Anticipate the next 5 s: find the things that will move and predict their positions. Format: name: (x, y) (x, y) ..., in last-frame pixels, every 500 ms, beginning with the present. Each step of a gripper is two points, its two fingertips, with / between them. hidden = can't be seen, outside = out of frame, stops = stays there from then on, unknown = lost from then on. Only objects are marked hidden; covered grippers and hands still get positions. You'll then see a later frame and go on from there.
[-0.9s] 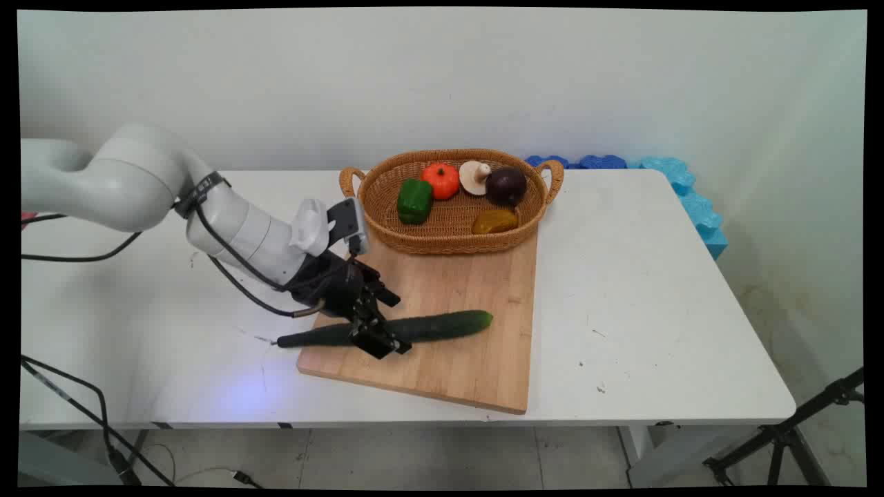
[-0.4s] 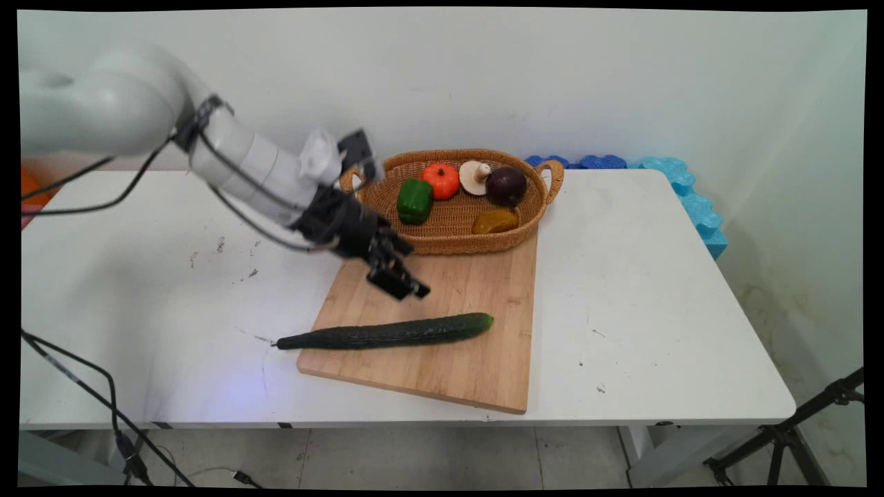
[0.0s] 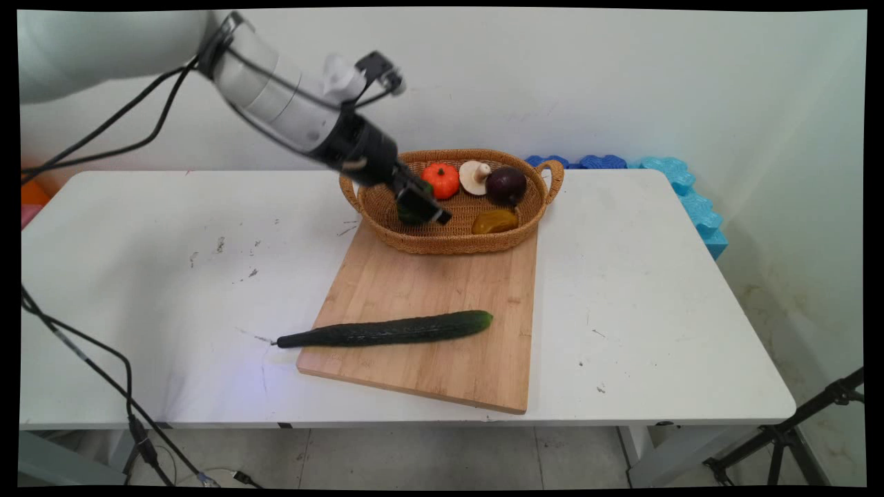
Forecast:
yellow-brown potato: (495, 222) (495, 222) (495, 222) (495, 222) (495, 222) (495, 218) (491, 199) (481, 187) (457, 224) (439, 257) (443, 274)
black robot gripper: (446, 218)/(430, 191) (473, 189)/(458, 169) (497, 202)/(486, 179) (503, 210)/(493, 191) (510, 218)/(500, 203) (513, 218)/(504, 207) (510, 195)/(500, 185) (502, 185)/(491, 173) (477, 227)/(464, 211) (457, 264)/(444, 245) (458, 282)/(449, 261)

